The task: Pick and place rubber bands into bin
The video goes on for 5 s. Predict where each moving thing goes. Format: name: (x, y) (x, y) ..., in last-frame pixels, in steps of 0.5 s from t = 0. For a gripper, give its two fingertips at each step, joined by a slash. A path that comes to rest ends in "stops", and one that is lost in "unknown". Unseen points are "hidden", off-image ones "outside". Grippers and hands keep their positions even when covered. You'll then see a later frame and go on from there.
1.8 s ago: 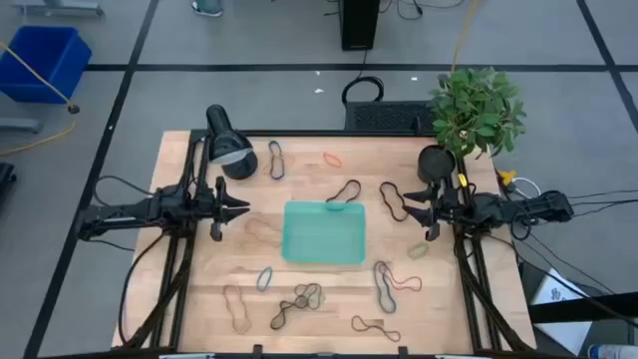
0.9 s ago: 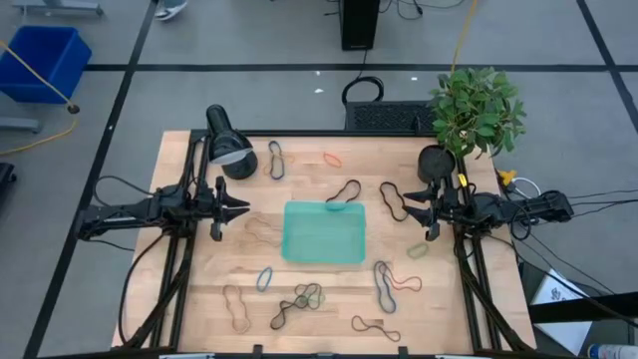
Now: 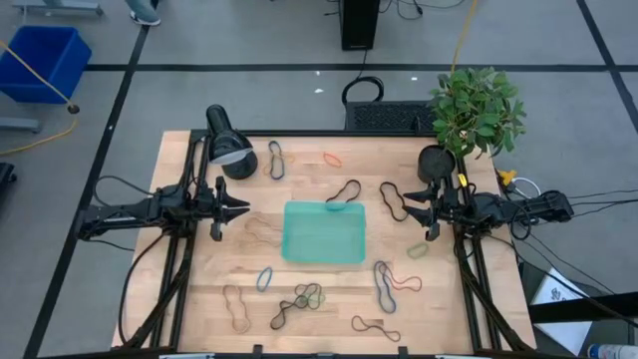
black rubber band: (394, 201) (394, 201) (394, 201) (394, 201) (394, 201) (394, 201) (394, 201) (394, 201) (394, 201) (392, 199) (384, 181)
robot's right gripper: (401, 209)/(401, 198) (401, 209)/(401, 198) (401, 209)/(402, 198) (400, 210)/(401, 199) (399, 200)/(402, 190) (383, 204)/(387, 194) (387, 210)/(393, 202) (389, 216)/(396, 208) (392, 219)/(394, 215) (388, 214)/(388, 214) (368, 185)/(368, 185)

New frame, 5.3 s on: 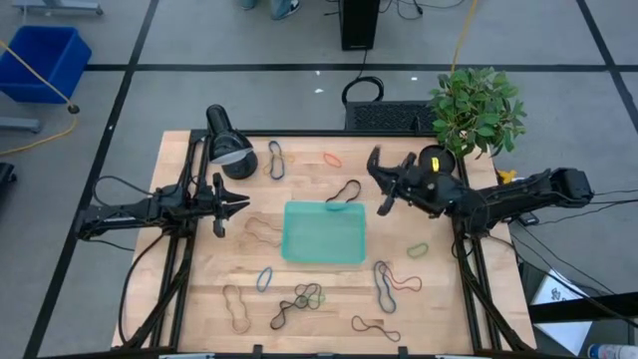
black rubber band: (376, 163) (343, 188) (335, 209) (328, 230) stops
robot's left gripper: (250, 199)/(250, 204) (250, 199)/(250, 204) (250, 199)/(250, 204) (250, 199)/(250, 204) (250, 199)/(250, 204) (250, 199)/(250, 204) (250, 200)/(250, 204) (252, 204)/(252, 208) (252, 198)/(252, 209) (251, 196)/(249, 208) (262, 200)/(262, 215)
robot's right gripper: (368, 166)/(368, 166) (343, 187)/(343, 187) (326, 222)/(326, 222) (325, 238)/(325, 238) (326, 240)/(326, 239) (326, 241)/(327, 237) (324, 234)/(326, 223) (338, 222)/(339, 210) (344, 216)/(345, 205) stops

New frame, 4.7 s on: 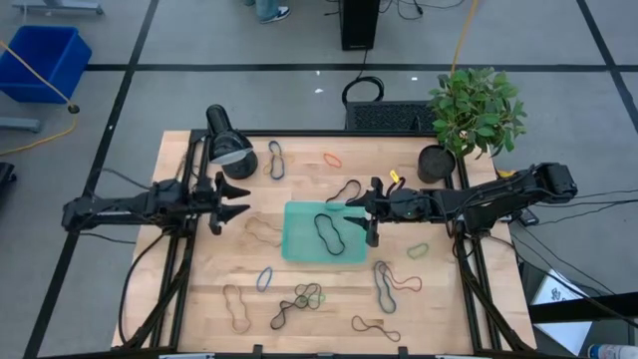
beige rubber band: (263, 231) (263, 231) (263, 231) (263, 231) (263, 231) (264, 231) (272, 226) (281, 220) (296, 220) (314, 230) (317, 237)
robot's left gripper: (252, 194)/(252, 207) (264, 207)/(264, 222) (268, 214)/(266, 229) (274, 219)/(273, 233) (274, 228)/(273, 234) (270, 229)/(270, 229) (265, 226)/(265, 226) (278, 220)/(278, 221) (305, 217)/(305, 218) (319, 223)/(319, 224) (318, 230)/(318, 231)
robot's right gripper: (344, 216)/(345, 204) (344, 216)/(345, 204) (344, 216)/(345, 205) (344, 217)/(346, 205) (345, 217)/(346, 205) (345, 217)/(346, 205) (344, 217)/(346, 205) (344, 218)/(346, 207) (360, 237)/(360, 225) (385, 251)/(385, 240) (399, 257)/(400, 247)

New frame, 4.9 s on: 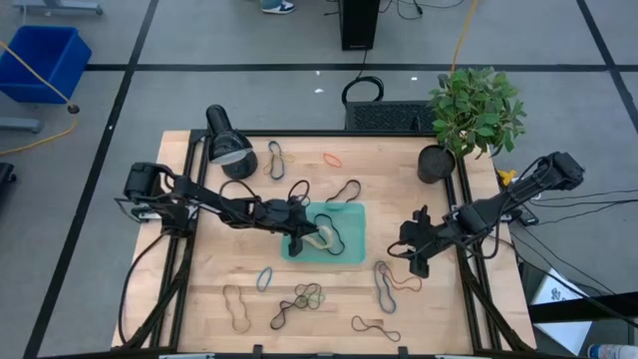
green rubber band: hidden hidden hidden hidden hidden hidden hidden hidden (360, 221) (346, 233) (341, 241)
robot's left gripper: (318, 229)/(319, 231) (318, 230)/(318, 230) (318, 227)/(319, 234) (323, 231)/(323, 241) (322, 227)/(320, 239) (320, 230)/(317, 243) (319, 232)/(317, 243) (319, 239)/(316, 250) (318, 250)/(314, 259) (311, 248)/(307, 256) (295, 237)/(294, 244)
robot's right gripper: (398, 256)/(399, 246) (409, 268)/(411, 259) (409, 268)/(410, 258) (414, 256)/(414, 245) (413, 253)/(412, 242) (421, 250)/(421, 246) (414, 249)/(414, 248) (382, 233)/(382, 233) (357, 215)/(357, 215) (337, 234)/(337, 234) (337, 234)/(337, 233)

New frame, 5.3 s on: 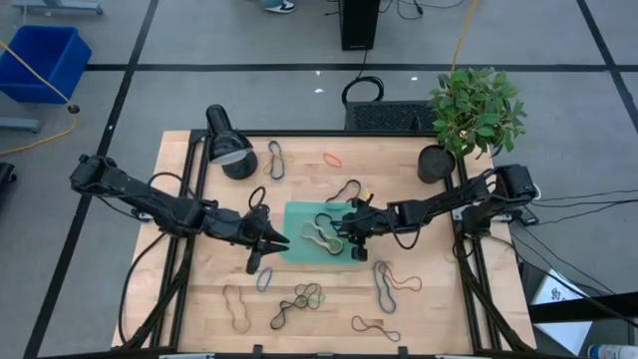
light blue rubber band: (264, 279) (264, 279) (264, 279) (264, 279) hidden hidden hidden hidden hidden hidden (296, 249)
robot's left gripper: (290, 242)/(289, 248) (286, 239)/(286, 252) (269, 240)/(269, 258) (262, 253)/(262, 270) (261, 261)/(262, 278) (262, 263)/(266, 278) (261, 264)/(265, 279) (263, 266)/(265, 278) (267, 272)/(267, 273) (265, 274)/(265, 275) (283, 255)/(283, 255)
robot's right gripper: (337, 235)/(337, 231) (336, 234)/(336, 223) (336, 230)/(337, 218) stops

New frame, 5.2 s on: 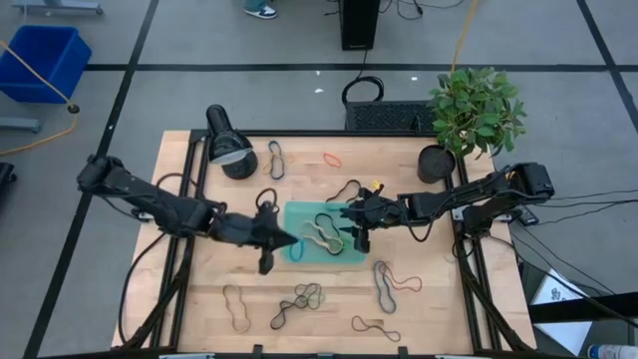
light blue rubber band: (296, 249) (307, 237) (310, 236) stops
robot's left gripper: (299, 239)/(299, 240) (311, 227)/(311, 227) (314, 230)/(314, 230) (314, 230)/(315, 233) (314, 228)/(316, 234) (316, 219)/(319, 231) (313, 212)/(315, 225) stops
robot's right gripper: (339, 228)/(340, 217) (341, 234)/(341, 222) (358, 238)/(357, 226) (373, 256)/(372, 244) (382, 266)/(380, 254) (381, 267)/(379, 255) (379, 269)/(378, 257) (380, 269)/(378, 258) (376, 268)/(374, 258) (380, 264)/(380, 259) (379, 261)/(379, 260)

